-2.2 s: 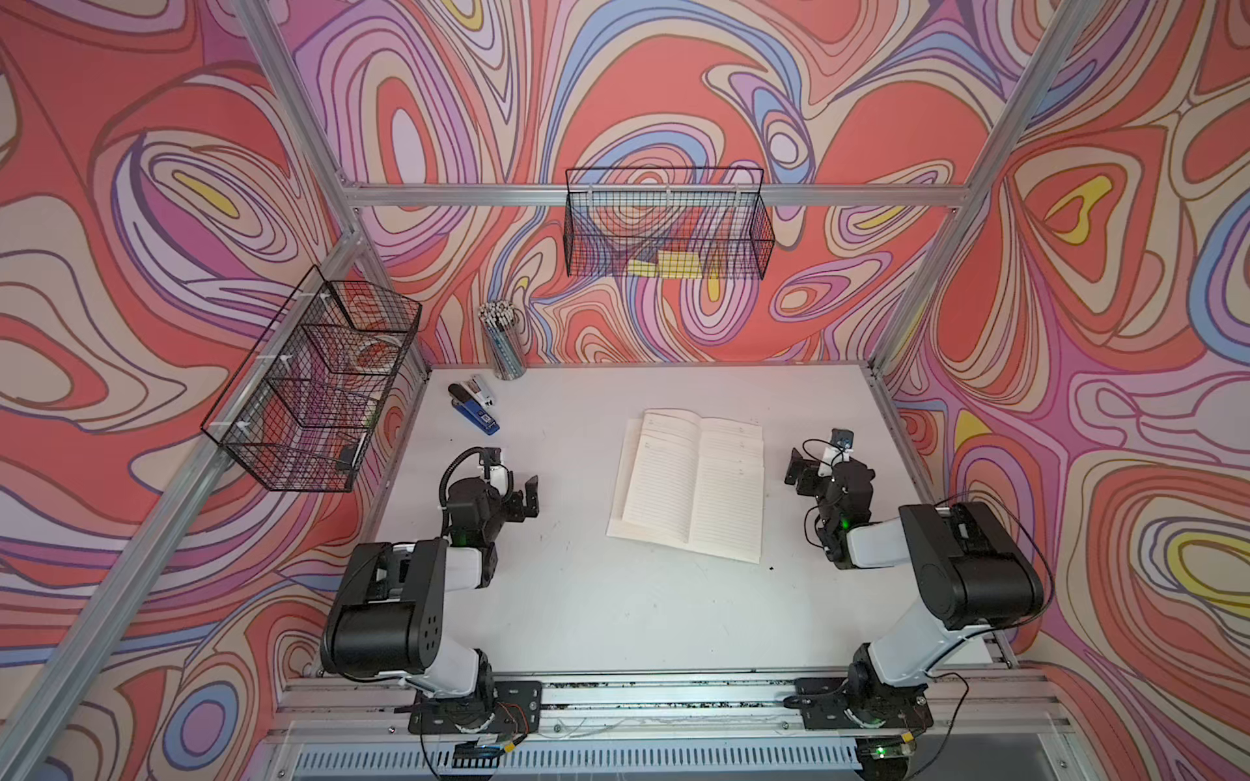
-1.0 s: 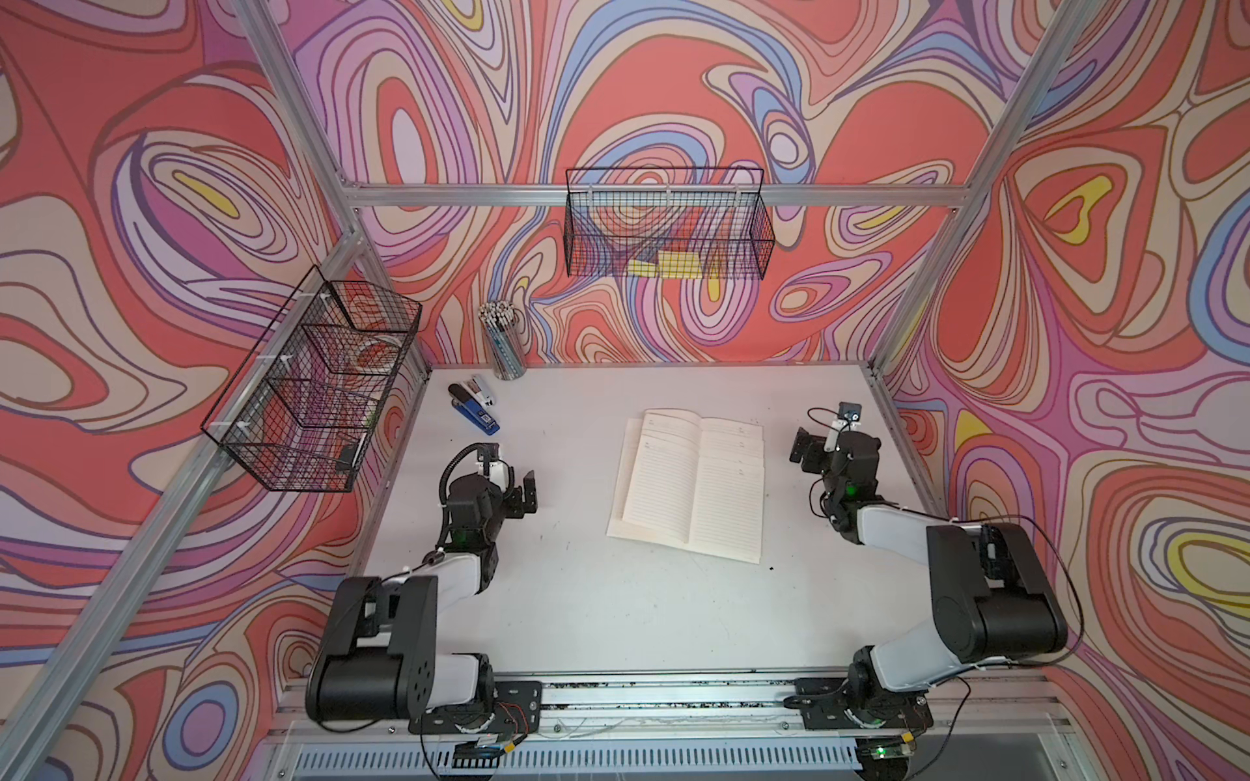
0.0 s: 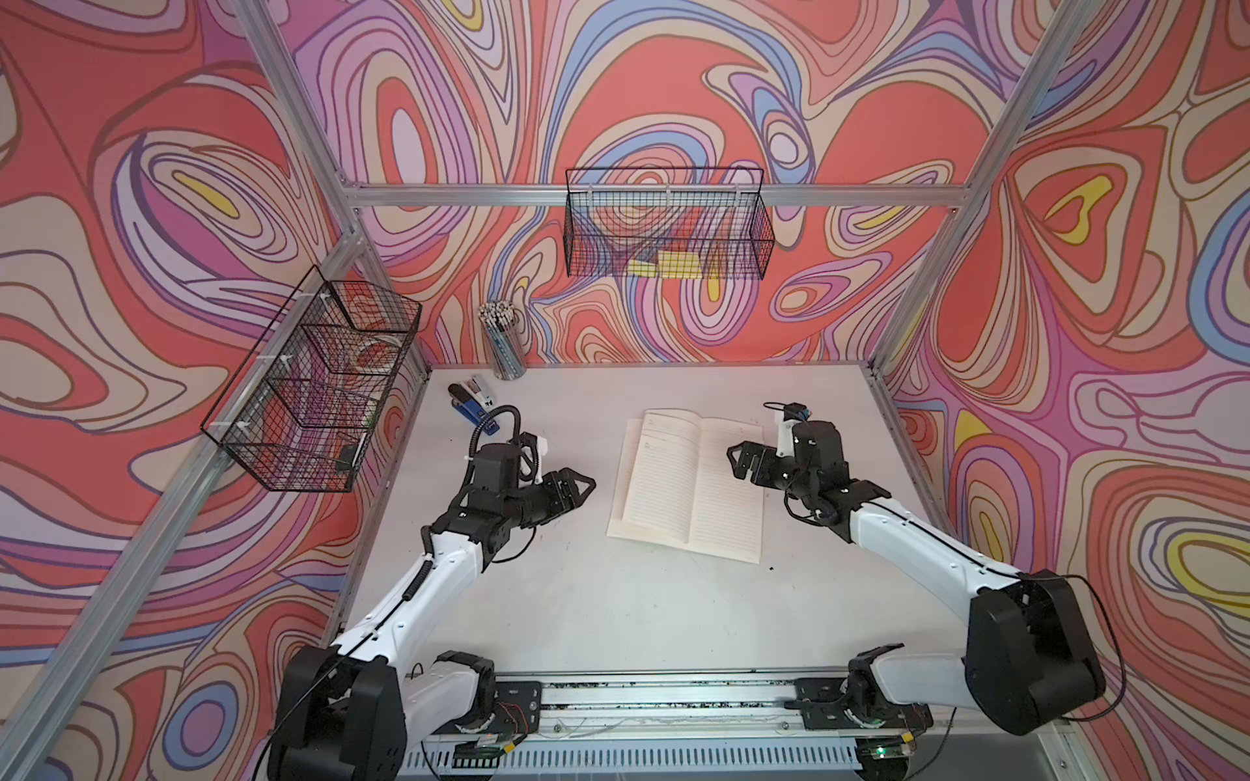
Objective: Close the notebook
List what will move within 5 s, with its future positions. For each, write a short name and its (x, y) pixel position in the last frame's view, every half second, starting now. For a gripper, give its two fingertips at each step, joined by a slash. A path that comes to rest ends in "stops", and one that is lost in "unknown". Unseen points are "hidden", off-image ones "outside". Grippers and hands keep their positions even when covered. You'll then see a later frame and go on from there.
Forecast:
white notebook with orange stripe: (691, 484) (691, 484) (691, 484) (691, 484) (691, 484) (691, 484) (691, 484) (695, 484) (691, 484) (621, 490) (596, 500)
white notebook with orange stripe: (689, 484) (689, 484) (689, 484) (689, 484) (689, 484) (689, 484) (689, 484) (689, 484) (689, 484) (635, 496) (598, 504)
robot's left gripper: (573, 497)/(595, 485) (602, 530)/(621, 516) (616, 539)/(632, 523) (630, 534)/(643, 519) (635, 531)/(647, 517) (648, 526)/(657, 513) (660, 516)/(660, 516) (666, 513)/(666, 513) (659, 498)/(660, 497) (594, 501)/(594, 500) (567, 516)/(568, 516)
robot's right gripper: (727, 452)/(767, 461) (704, 481)/(742, 489) (704, 486)/(741, 495) (703, 489)/(740, 498) (703, 490)/(740, 499) (703, 490)/(740, 498) (703, 490)/(740, 498) (706, 479)/(744, 486) (705, 475)/(743, 481) (684, 468)/(720, 473) (619, 466)/(649, 468)

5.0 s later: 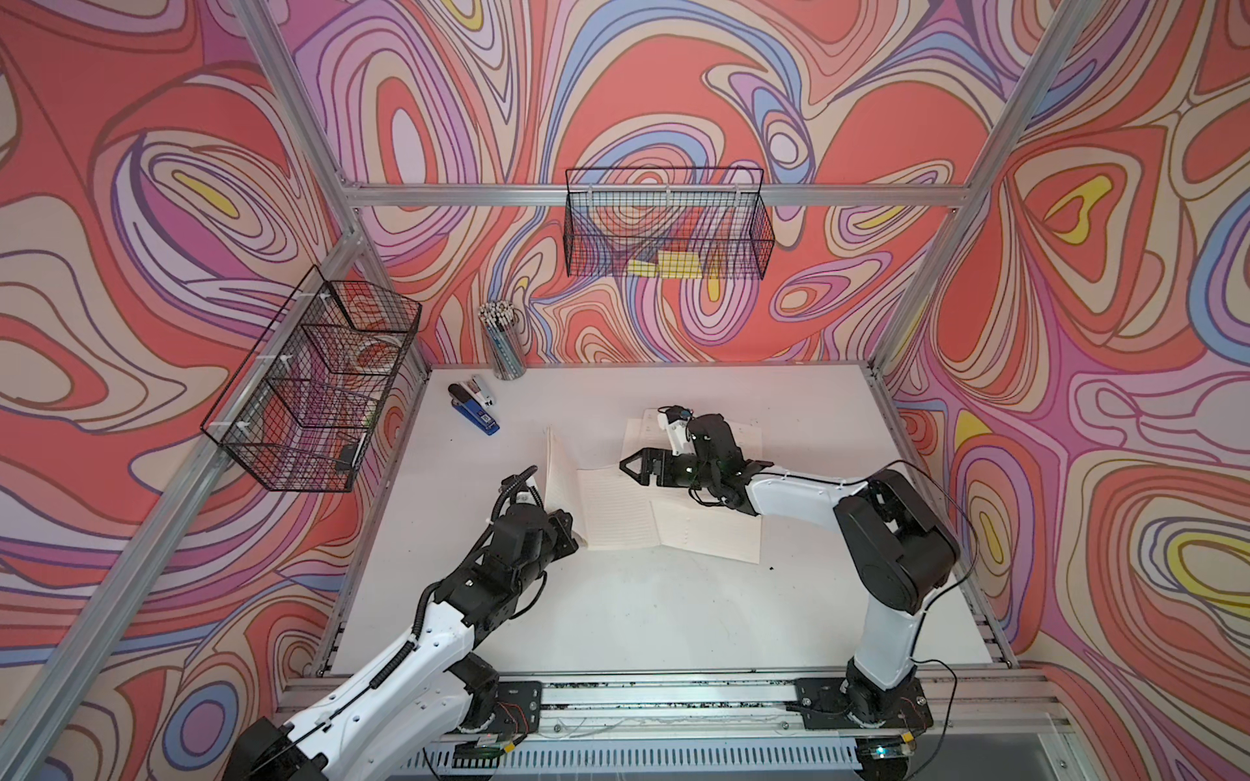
white notebook with orange stripe: (596, 500) (585, 501) (576, 502) (574, 495) (571, 481) (577, 454) (575, 470) (570, 497) (569, 509) stops
white notebook with orange stripe: (598, 504) (580, 505) (566, 506) stops
robot's left gripper: (567, 516)/(568, 516) (547, 519)/(548, 519) (544, 521)/(545, 521) (543, 521)/(544, 521) (540, 491)/(541, 491) (558, 462)/(559, 462) (546, 510)/(547, 510) (537, 538)/(538, 538) (542, 541)/(547, 539) (571, 537)/(588, 535) (587, 534)/(604, 537)
robot's right gripper: (619, 466)/(649, 468) (592, 489)/(620, 491) (584, 497)/(612, 499) (584, 497)/(612, 499) (584, 448)/(612, 442) (607, 451)/(639, 442) (592, 473)/(623, 469) (576, 486)/(602, 487) (566, 497)/(592, 499) stops

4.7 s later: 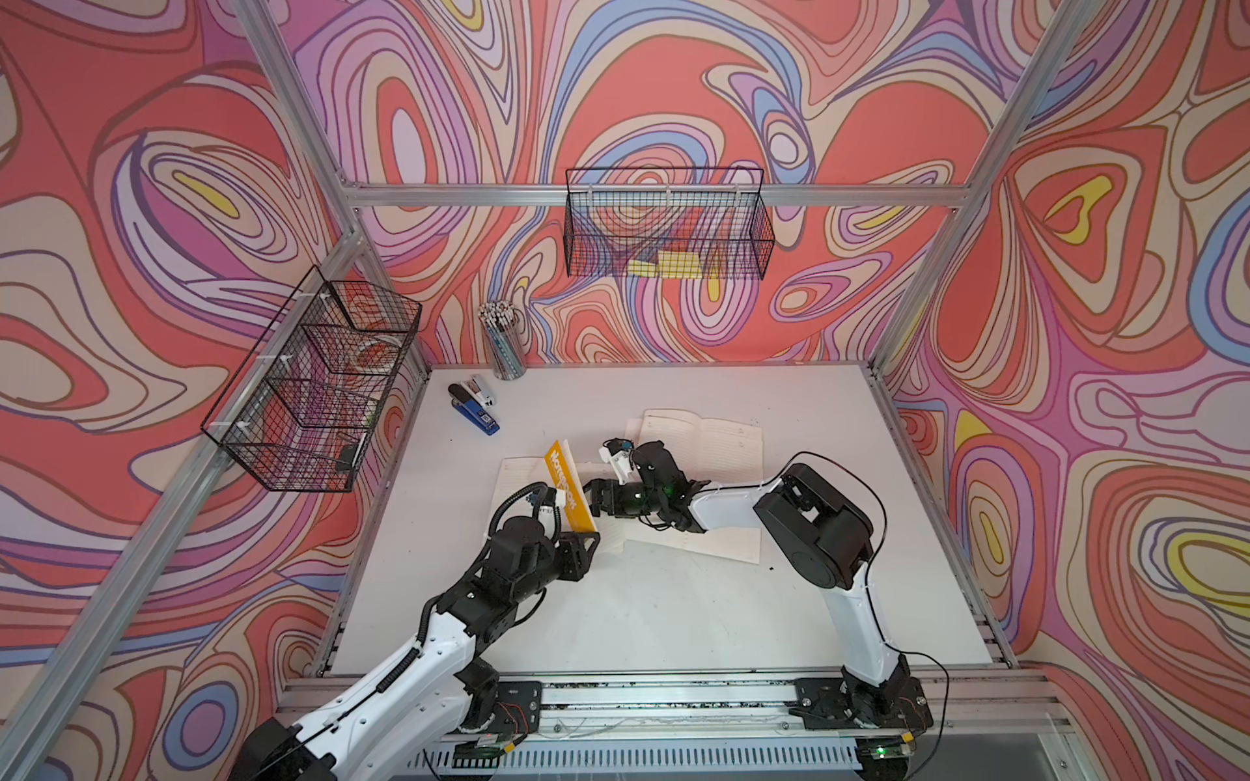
robot's left gripper: (581, 535)/(598, 536) (586, 542)/(602, 545) (585, 540)/(600, 542) (586, 547)/(601, 548) (585, 541)/(599, 542) (583, 534)/(597, 534) (565, 519)/(575, 515) (560, 526)/(566, 522) (546, 532)/(556, 525) (547, 536)/(557, 529) (558, 527)/(559, 525)
robot's right gripper: (568, 501)/(594, 504) (572, 494)/(601, 494) (571, 467)/(601, 463) (563, 461)/(591, 459) (561, 483)/(588, 486) (563, 491)/(591, 494) stops

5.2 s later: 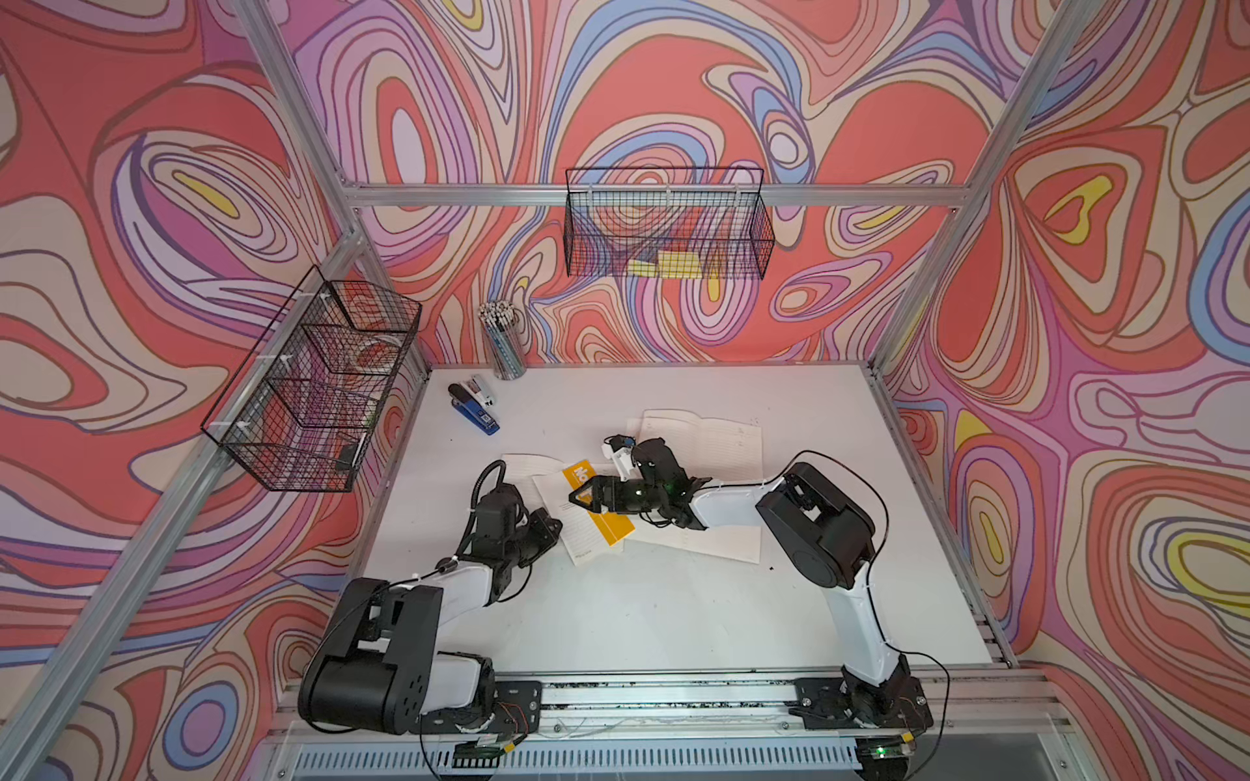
white notebook with orange stripe: (582, 512) (579, 462) (577, 412) (584, 409) (583, 417) (577, 420) stops
robot's left gripper: (559, 525)/(560, 524) (566, 485)/(567, 485) (559, 410)/(560, 409) (567, 420)/(567, 420) (562, 419)/(563, 419) (548, 420)/(550, 419) (531, 426)/(542, 422) (565, 417)/(576, 413) (564, 431)/(576, 426) (560, 435)/(574, 430) (546, 463)/(563, 455)
robot's right gripper: (570, 497)/(597, 499) (569, 465)/(594, 463) (586, 473)/(614, 469) (591, 474)/(620, 471) (592, 474)/(621, 470) (592, 475)/(621, 472) (593, 477)/(622, 474) (592, 475)/(621, 472) (592, 476)/(620, 473) (592, 477)/(620, 474) (586, 492)/(615, 491)

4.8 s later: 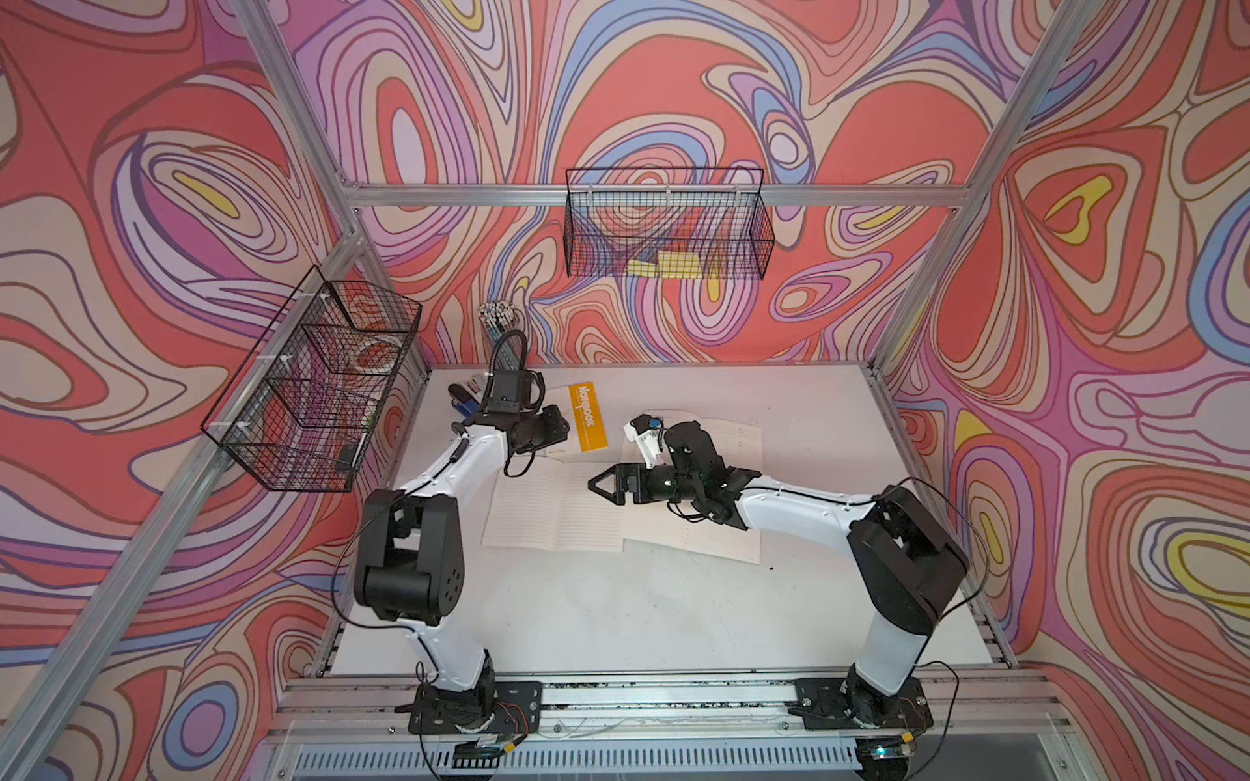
robot's left gripper: (552, 433)/(568, 427) (535, 514)/(555, 501) (534, 557)/(551, 539) (534, 566)/(548, 546) (528, 564)/(540, 546) (527, 554)/(537, 537) (527, 545)/(535, 532) (520, 554)/(525, 547) (520, 549)/(529, 533) (529, 536)/(529, 536) (524, 533)/(524, 532)
robot's right gripper: (589, 484)/(618, 482) (584, 495)/(612, 495) (583, 498)/(611, 499) stops

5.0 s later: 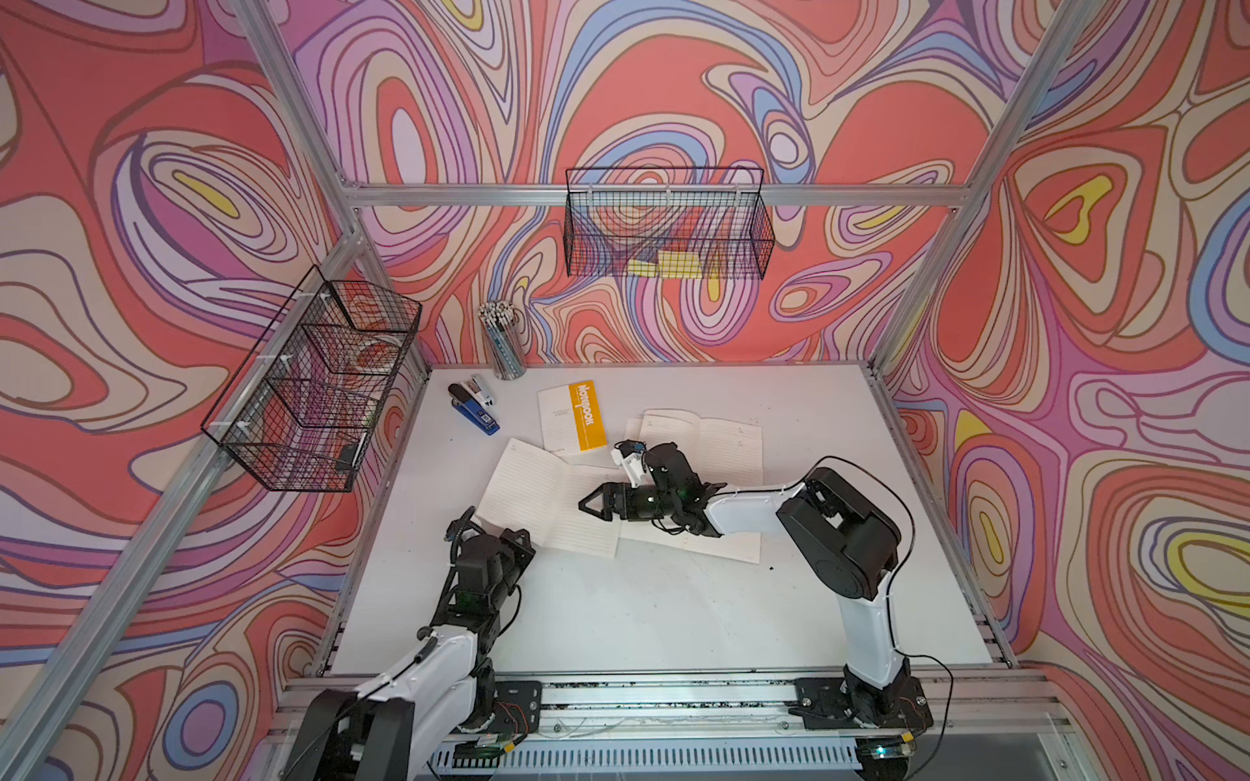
white notebook with orange stripe: (553, 500) (536, 505) (546, 497) (561, 485) (575, 474) (584, 470) (591, 474) (586, 479) (584, 487) (592, 502) (592, 512)
robot's left gripper: (524, 533)/(524, 532) (506, 537)/(507, 536) (507, 521)/(508, 520) (522, 496)/(523, 496) (536, 497)/(537, 497) (562, 495)/(563, 495) (587, 508)/(587, 509) (581, 512)/(581, 513) (580, 516)/(583, 521) (586, 512)/(600, 525) (589, 532)/(609, 551)
robot's right gripper: (579, 505)/(606, 506) (576, 489)/(602, 488) (573, 479)/(600, 479) (576, 476)/(603, 476) (593, 456)/(619, 460) (601, 430)/(626, 436) (595, 414)/(616, 422) (573, 444)/(594, 451) (577, 462)/(599, 471) (578, 468)/(600, 477) (580, 472)/(603, 481)

